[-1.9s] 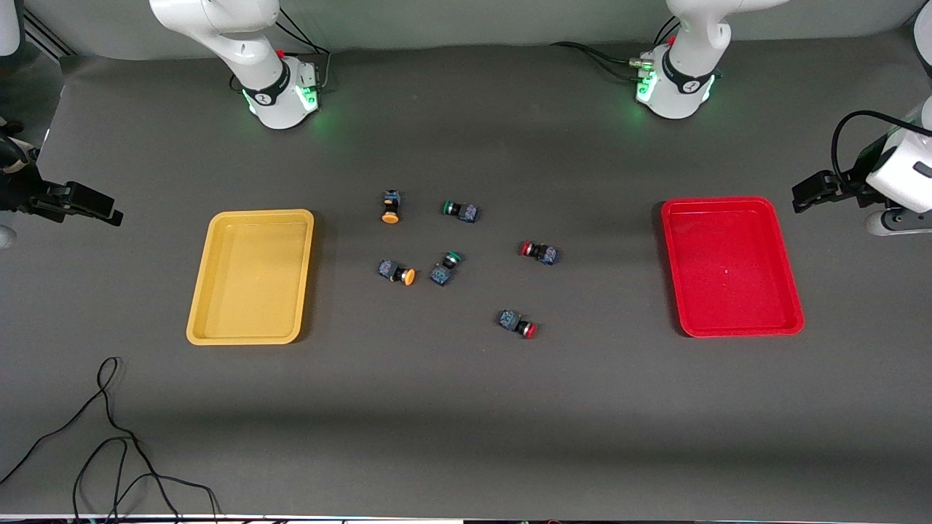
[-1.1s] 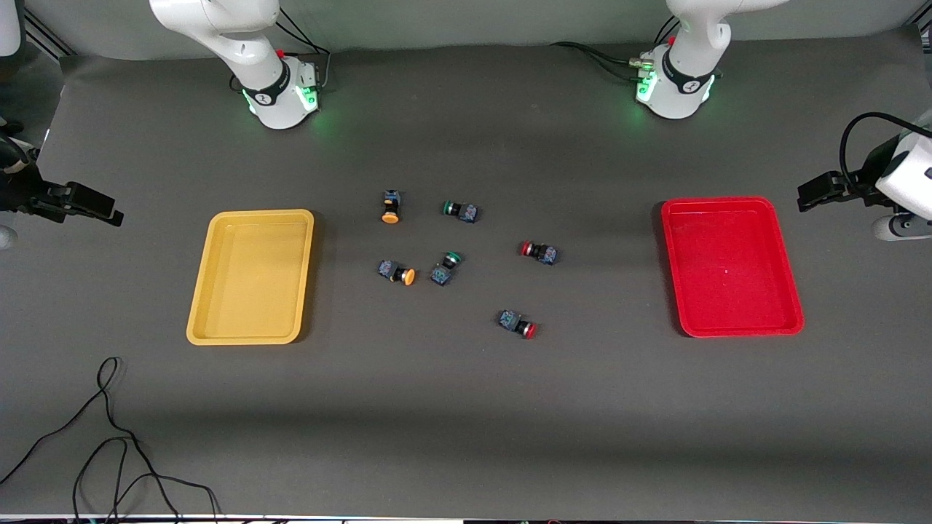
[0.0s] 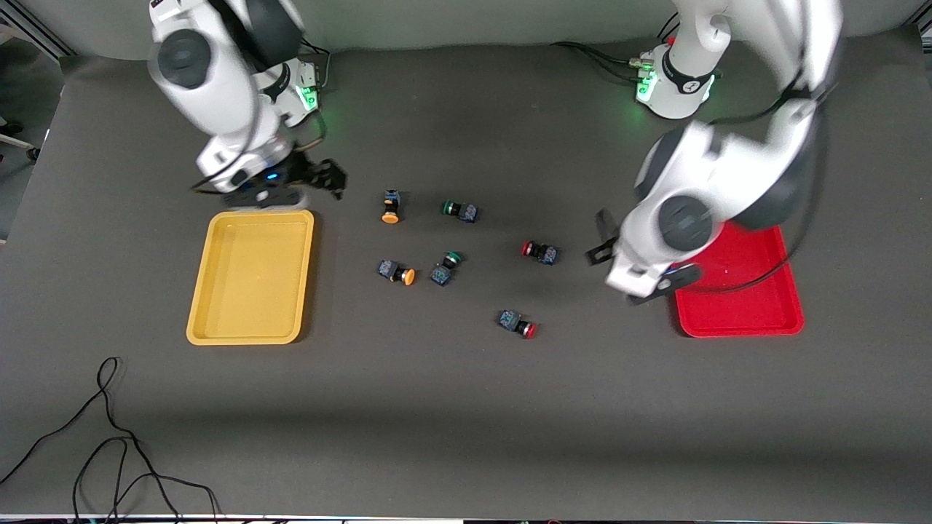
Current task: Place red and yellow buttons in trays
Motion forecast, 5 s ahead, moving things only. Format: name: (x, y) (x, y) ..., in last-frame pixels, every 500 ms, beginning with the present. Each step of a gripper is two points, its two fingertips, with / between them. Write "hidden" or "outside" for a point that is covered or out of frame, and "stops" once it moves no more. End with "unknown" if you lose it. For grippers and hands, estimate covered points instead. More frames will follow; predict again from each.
yellow push button: (390, 207) (390, 207) (390, 207) (390, 207) (390, 207) (391, 204) (354, 218) (247, 255) (214, 264) (220, 269) (227, 274)
red push button: (539, 252) (539, 252) hidden (539, 252) (539, 252) (585, 262) (659, 256) (707, 241) (700, 240) stops
robot's left gripper: (603, 254)/(645, 236) (542, 279)/(563, 247) (527, 276)/(544, 243) (532, 266)/(548, 238) (535, 254)/(543, 241) (570, 260)/(578, 247) (661, 253)/(672, 240) (704, 239)/(717, 228) (697, 238)/(708, 229) (697, 243)/(727, 220) (617, 274)/(647, 241)
robot's right gripper: (294, 196)/(339, 195) (346, 157)/(388, 158) (359, 187)/(397, 187) (370, 215)/(405, 216) (380, 221)/(401, 222) (386, 218)/(401, 219) (359, 221)/(378, 222) (228, 272)/(248, 271) (209, 279)/(226, 277) (222, 287)/(239, 286) (209, 299)/(246, 293)

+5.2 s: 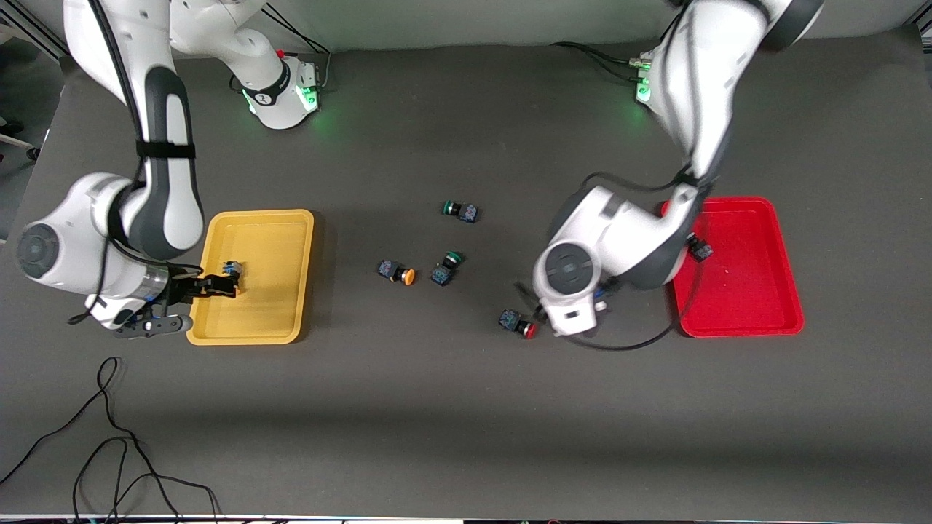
yellow push button: (396, 272) (396, 272) (396, 272) (396, 272) (397, 272) (401, 270) (395, 261) (331, 267) (268, 275) (260, 279) (272, 279)
red push button: (517, 323) (517, 323) (517, 323) hidden hidden (739, 297) (781, 266) (769, 261) (755, 265) stops
robot's left gripper: (552, 306)/(574, 270) (519, 339)/(528, 302) (512, 336)/(521, 300) (518, 329)/(522, 313) (594, 323)/(602, 307) (738, 304)/(752, 291) (784, 260)/(800, 250) (764, 265)/(778, 258) (750, 268)/(764, 261) (752, 276)/(786, 260) (826, 257)/(875, 243)
robot's right gripper: (193, 300)/(232, 294) (235, 293)/(278, 282) (325, 283)/(360, 256) (372, 281)/(397, 251) (383, 283)/(409, 258) (395, 279)/(406, 268) (385, 268)/(399, 259) (329, 263)/(348, 259) (242, 273)/(260, 273) (257, 277)/(273, 278) (260, 279)/(279, 280)

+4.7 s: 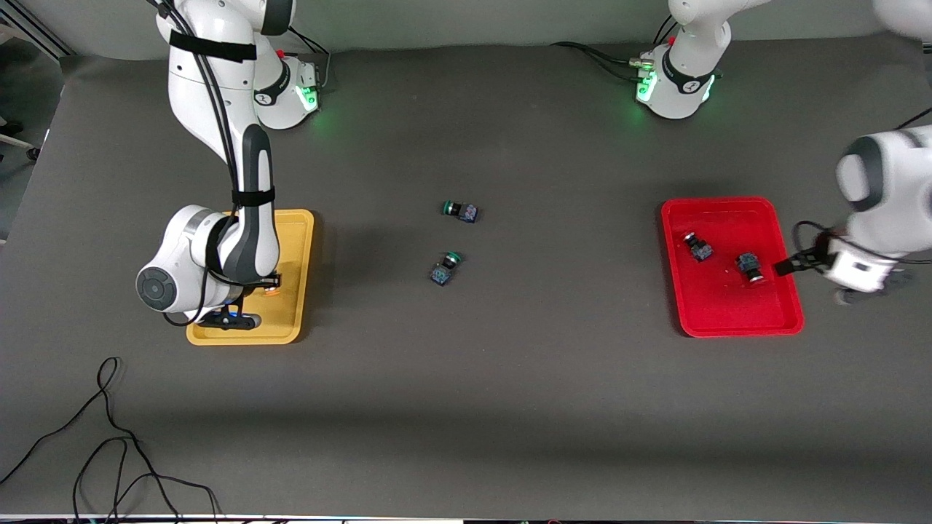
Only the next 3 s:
robot's left gripper: (781, 270)/(821, 255) (826, 247)/(881, 235) (793, 235)/(850, 227) (783, 219)/(840, 211) (777, 207)/(831, 199) (792, 198)/(849, 193) (794, 191)/(851, 185)
robot's right gripper: (262, 276)/(277, 277) (255, 281)/(286, 282) (224, 281)/(264, 284) (196, 277)/(238, 280) (152, 250)/(197, 251) (104, 223)/(150, 224) (74, 215)/(124, 219)

